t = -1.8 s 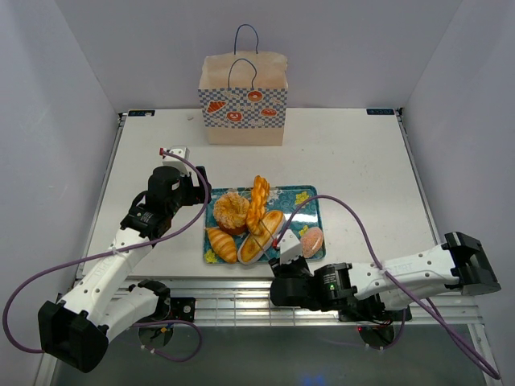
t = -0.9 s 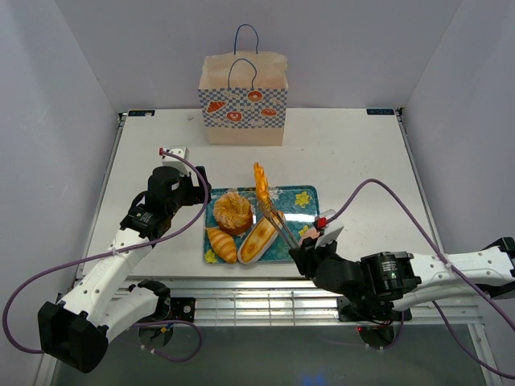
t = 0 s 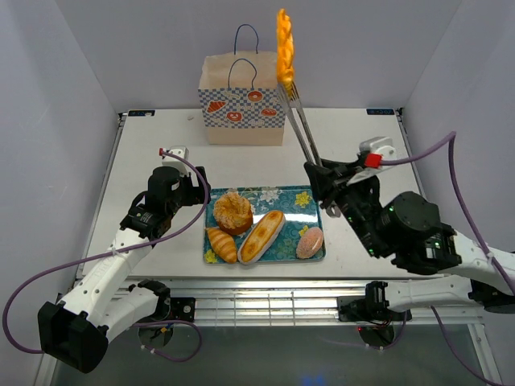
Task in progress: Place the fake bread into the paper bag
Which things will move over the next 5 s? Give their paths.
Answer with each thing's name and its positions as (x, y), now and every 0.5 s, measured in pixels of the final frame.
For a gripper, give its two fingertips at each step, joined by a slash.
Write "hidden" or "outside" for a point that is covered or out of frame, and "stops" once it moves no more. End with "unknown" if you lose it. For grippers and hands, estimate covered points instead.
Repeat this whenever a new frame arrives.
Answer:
twisted orange bread: (285, 50) (287, 7) (275, 49) (265, 70) (263, 76) (273, 79) (279, 82) stops
metal tongs: (307, 146) (304, 85) (307, 96) (295, 104) (295, 100) (302, 91) (314, 113) (300, 196) (286, 225) (280, 221) (274, 217)
robot's right gripper: (309, 161)/(317, 158) (303, 98)/(311, 96) (307, 104)/(311, 105) (294, 114)/(298, 115) (294, 105)/(299, 108) (303, 93)/(309, 98) (313, 111)/(319, 113) (298, 209)/(306, 206) (284, 235)/(294, 230) (279, 229)/(289, 225) (271, 226)/(282, 222)

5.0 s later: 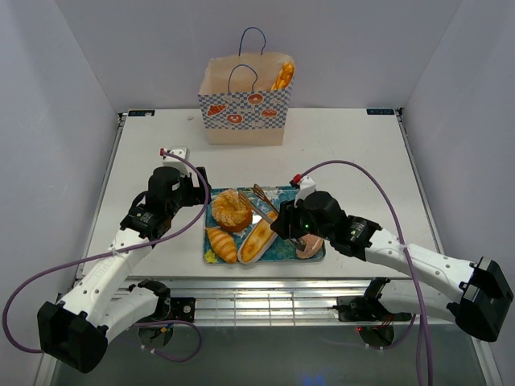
round seeded bread: (231, 210) (233, 211) (231, 210) (232, 200) (224, 146) (209, 78) (229, 40) (229, 59) (237, 98) stops
metal tongs: (274, 216) (265, 221) (262, 217) (263, 207) (258, 162) (239, 93) (259, 58) (261, 73) (262, 75) (273, 92) (298, 138)
robot's left gripper: (183, 186)/(209, 186) (183, 186)/(210, 187) (185, 187)/(211, 187) (185, 187)/(211, 187) (171, 179)/(198, 178) (168, 178)/(196, 175) (171, 178)/(199, 176) (174, 179)/(202, 178) stops
robot's right gripper: (271, 226)/(282, 222) (264, 230)/(275, 226) (262, 224)/(268, 222) (263, 215)/(268, 213) (259, 170)/(264, 168) (234, 95)/(238, 94) (262, 65)/(266, 65) (261, 82)/(266, 82) (263, 84)/(271, 84) (271, 100)/(279, 100) (299, 145)/(307, 143)

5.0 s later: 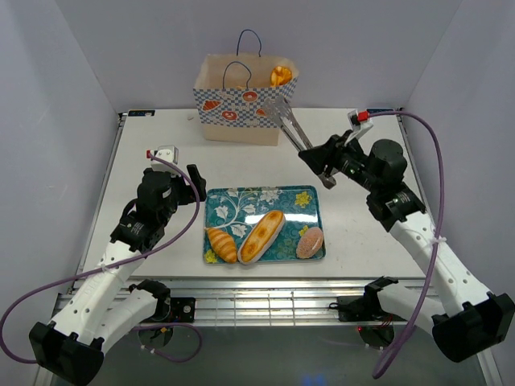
striped croissant: (222, 244) (222, 244) (222, 244) (222, 244) (222, 244) (222, 244) (222, 244) (225, 244) (240, 220) (281, 149) (286, 65)
metal tongs: (299, 142) (303, 209) (302, 236) (274, 262) (263, 258) (251, 257) (244, 257) (245, 259) (263, 241) (295, 178) (301, 95)
robot's right gripper: (300, 152)/(308, 149) (301, 222)/(308, 220) (305, 239)/(312, 237) (278, 271)/(284, 263) (266, 267)/(274, 258) (254, 267)/(264, 257) (246, 269)/(258, 258) (247, 268)/(256, 261) (264, 251)/(274, 246) (301, 183)/(312, 184) (295, 99)/(304, 100)

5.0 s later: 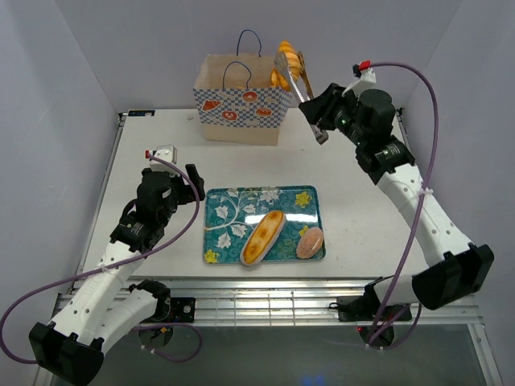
striped croissant: (289, 64) (242, 69) (244, 63) (250, 68) (247, 80) (246, 86) (250, 92) (253, 96) stops
metal tongs: (303, 96) (264, 88) (267, 81) (272, 84) (274, 85) (280, 104) (291, 137) (307, 179) (327, 215) (341, 224) (346, 212)
robot's right gripper: (300, 105)/(309, 106) (269, 94)/(275, 95) (271, 87)/(276, 89) (274, 92)/(281, 95) (275, 91)/(283, 95) (276, 87)/(283, 89) (296, 104)/(297, 104) (306, 188)/(310, 186) (323, 223)/(329, 222) (337, 230)/(345, 232) (337, 217)/(349, 220)

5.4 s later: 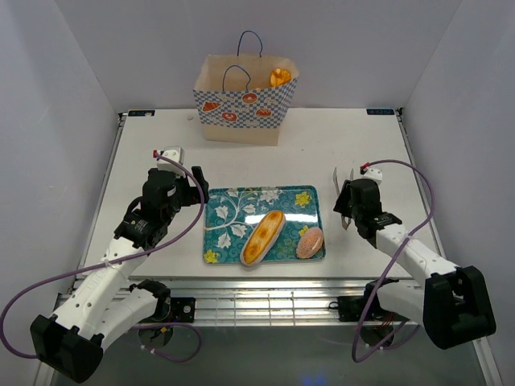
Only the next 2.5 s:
robot's left gripper: (179, 183)/(206, 183) (181, 183)/(208, 183) (181, 183)/(208, 184) (180, 183)/(207, 184) (163, 179)/(191, 174) (157, 180)/(185, 173)
robot's right gripper: (339, 201)/(351, 204) (341, 204)/(355, 208) (340, 207)/(359, 213) (339, 198)/(362, 206) (336, 165)/(360, 164) (332, 173)/(358, 172)

